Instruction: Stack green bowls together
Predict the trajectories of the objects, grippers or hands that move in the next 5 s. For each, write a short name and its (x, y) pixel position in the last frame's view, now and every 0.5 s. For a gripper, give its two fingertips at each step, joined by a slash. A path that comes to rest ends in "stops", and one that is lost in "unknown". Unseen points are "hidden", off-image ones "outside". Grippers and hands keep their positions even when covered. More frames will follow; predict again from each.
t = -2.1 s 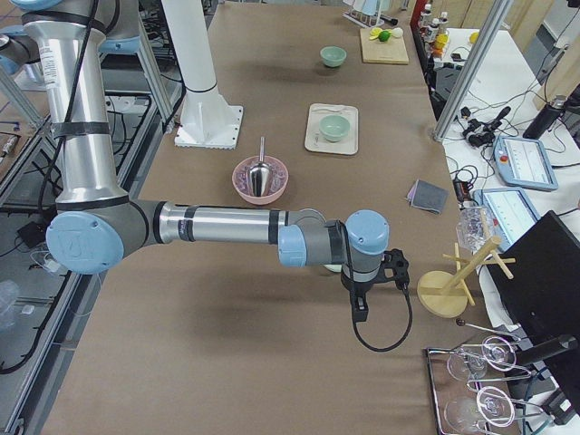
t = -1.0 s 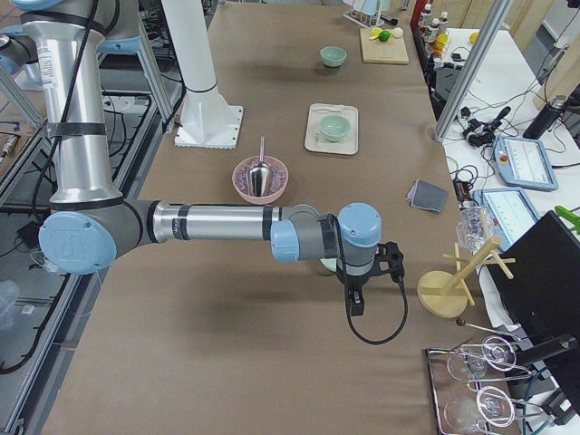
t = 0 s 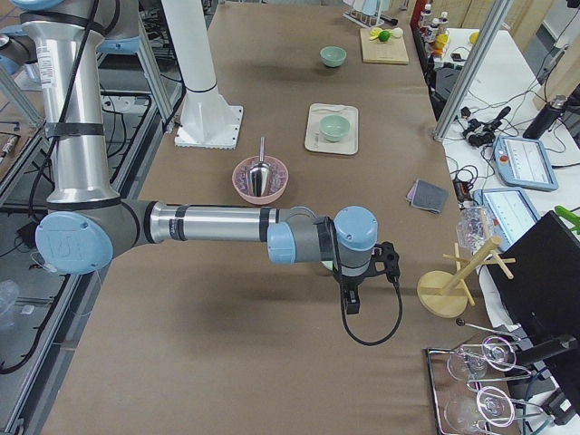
green bowl: (339, 259) (339, 259) (339, 259) (339, 259) (339, 259) hidden hidden hidden (342, 118) (339, 120) (336, 123)
robot's left gripper: outside/(314, 1) outside/(315, 1) outside/(315, 1) outside/(315, 2) outside/(315, 2) outside/(316, 2) outside/(316, 2) (320, 2)/(317, 7) (323, 16)/(321, 22) (326, 18)/(324, 25) (327, 19)/(326, 25)
robot's right gripper: (344, 274)/(350, 307) (338, 275)/(345, 307) (329, 264)/(337, 292) (336, 254)/(342, 280) (342, 257)/(346, 282) (342, 263)/(343, 277) (346, 263)/(346, 264) (360, 192)/(359, 194) (341, 134)/(341, 135) (333, 123)/(333, 124) (334, 123)/(332, 127)

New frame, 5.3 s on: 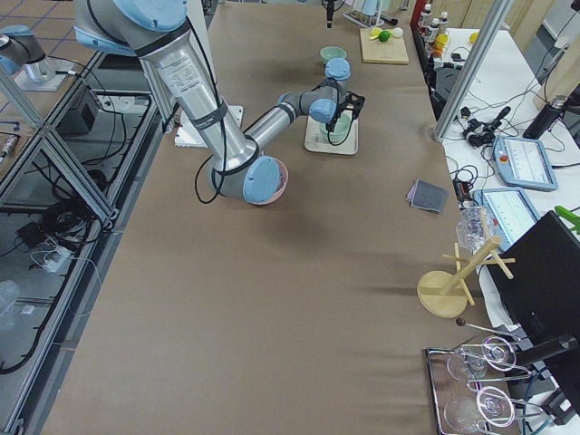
green bowl: (333, 56) (333, 57) (334, 58) (338, 61) (333, 80) (330, 96) (329, 104) (330, 112) (333, 118) stops
robot's left gripper: (328, 24)/(327, 30) (329, 42)/(328, 50) (331, 52)/(331, 57) (332, 56)/(332, 56) (332, 72)/(332, 72) (322, 99)/(322, 99) (323, 103)/(323, 103) (328, 106)/(328, 106) (331, 104)/(331, 107) (337, 73)/(338, 78) (339, 33)/(334, 40)
robot's right gripper: (338, 119)/(332, 132) (347, 131)/(340, 150) (349, 140)/(343, 160) (353, 140)/(347, 160) (360, 169)/(355, 191) (357, 219)/(358, 244) (354, 234)/(356, 261) (354, 235)/(356, 262) (354, 236)/(356, 262) (355, 240)/(358, 267) (359, 253)/(363, 281)

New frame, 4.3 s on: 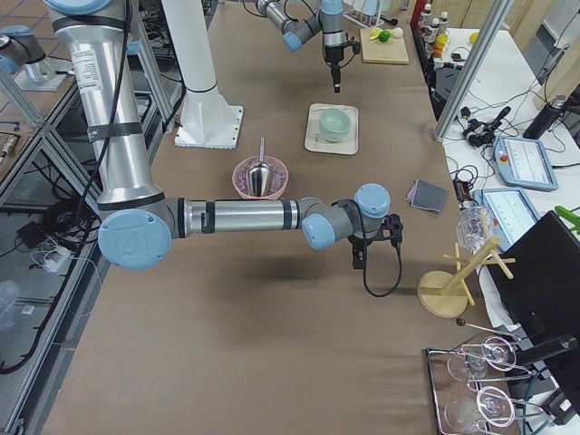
robot's left gripper: (334, 90)/(335, 95) (339, 50)/(336, 55) (337, 13)/(331, 21) outside/(321, 3) stops
robot's right gripper: (355, 237)/(356, 264) (357, 246)/(361, 273) (360, 263)/(365, 293) (361, 286)/(367, 318) (355, 297)/(361, 330) (363, 286)/(367, 318) (362, 283)/(367, 314) (358, 288)/(364, 319) (363, 284)/(372, 317) (356, 283)/(364, 316) (342, 279)/(349, 312)

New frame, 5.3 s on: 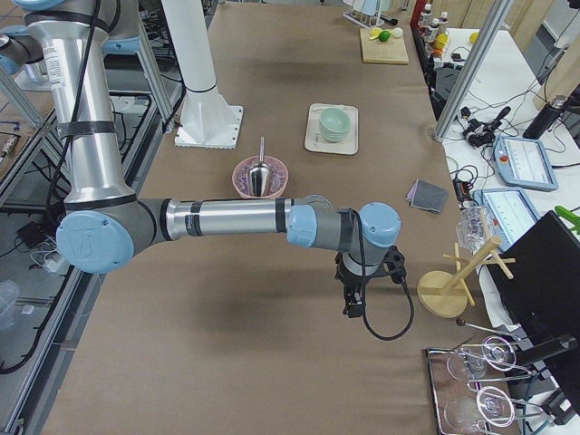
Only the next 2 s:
robot's right gripper: (339, 280)/(347, 312) (335, 278)/(343, 309) (328, 266)/(335, 297) (322, 265)/(329, 296) (322, 265)/(330, 296)

